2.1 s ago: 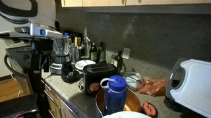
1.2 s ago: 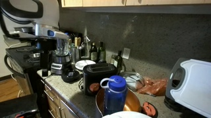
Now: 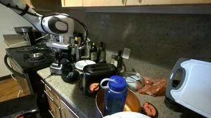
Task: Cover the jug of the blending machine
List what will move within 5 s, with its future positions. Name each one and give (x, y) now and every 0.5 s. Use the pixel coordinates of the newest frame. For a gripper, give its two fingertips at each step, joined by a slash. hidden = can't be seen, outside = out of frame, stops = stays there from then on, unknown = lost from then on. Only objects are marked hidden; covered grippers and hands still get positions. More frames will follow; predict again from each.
black blender lid: (71, 76) (71, 76) (71, 76) (71, 76) (71, 76) (71, 76) (71, 76) (71, 75) (73, 64) (71, 49) (64, 35)
gripper: (71, 68)/(60, 66) (71, 68)/(61, 67) (70, 67)/(60, 67) (72, 68)/(62, 68) (75, 69)/(66, 69) (76, 71)/(67, 70) (74, 72)/(70, 72) (74, 72)/(70, 72) (79, 63)/(74, 63) (76, 46)/(71, 46) (70, 33)/(65, 34)

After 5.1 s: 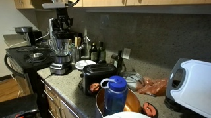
black blender lid: (63, 34) (60, 32) (60, 33) (61, 33) (63, 33) (64, 33) (63, 33) (62, 33) (61, 34) (60, 35) (59, 36)
gripper: (69, 32)/(64, 32) (64, 29)/(59, 29) (64, 31)/(60, 31) (64, 31)/(59, 31) (67, 31)/(63, 31) (68, 31)/(63, 31) (67, 31)/(63, 31) (66, 31)/(62, 31) (65, 31)/(61, 30) (64, 31)/(59, 31) (65, 31)/(56, 30)

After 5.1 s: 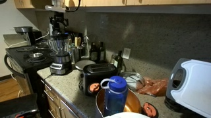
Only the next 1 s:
gripper: (65, 31)/(55, 29) (66, 31)/(56, 30) (70, 27)/(60, 26)

